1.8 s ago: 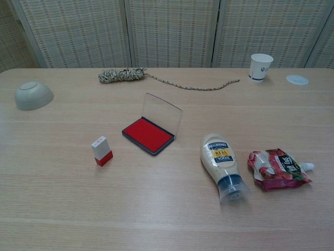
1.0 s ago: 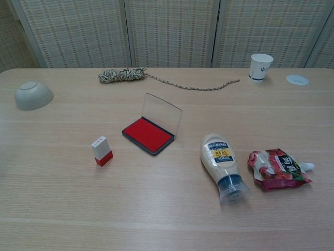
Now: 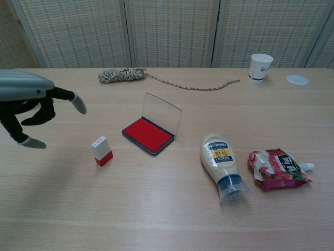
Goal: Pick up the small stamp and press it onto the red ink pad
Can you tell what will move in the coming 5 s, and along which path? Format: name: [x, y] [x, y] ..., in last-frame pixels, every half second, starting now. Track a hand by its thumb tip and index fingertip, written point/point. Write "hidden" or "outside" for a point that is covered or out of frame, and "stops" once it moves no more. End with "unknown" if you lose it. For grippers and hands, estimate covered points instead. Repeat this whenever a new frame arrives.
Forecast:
small white and red stamp: [102, 151] [102, 151] [102, 151] [102, 151] [102, 151] [100, 152] [98, 153] [90, 142] [99, 122] [121, 116] [137, 117]
grey and black robot hand: [45, 146]/[85, 113] [66, 148]/[99, 120] [82, 151]/[110, 128] [90, 155]/[115, 134] [91, 156]/[111, 139] [92, 155]/[105, 141] [91, 155]/[102, 141] [82, 144]/[94, 130] [92, 123]/[104, 110] [116, 117]/[127, 105] [133, 117]/[143, 106]

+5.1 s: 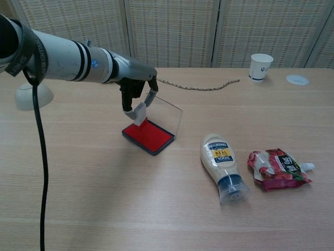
small white and red stamp: [140, 117] [149, 121] [150, 124] [150, 128] [150, 130] [147, 123] [131, 123] [124, 134] [127, 145] [126, 152] [124, 152]
grey and black robot hand: [136, 118]/[146, 106] [146, 121]/[154, 110] [146, 125]/[155, 113] [146, 129]/[155, 117] [147, 131]/[156, 120] [142, 125]/[151, 112] [125, 125]/[135, 111] [118, 136]/[127, 121] [121, 148]/[130, 133] [121, 155]/[130, 141] [119, 155]/[128, 141]

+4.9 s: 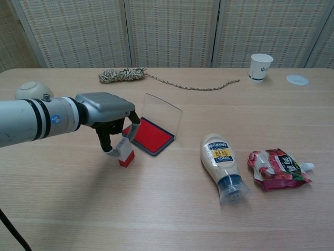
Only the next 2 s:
grey and black robot hand: [120, 155]/[128, 141] [116, 154]/[128, 141] [119, 155]/[133, 132] outside outside

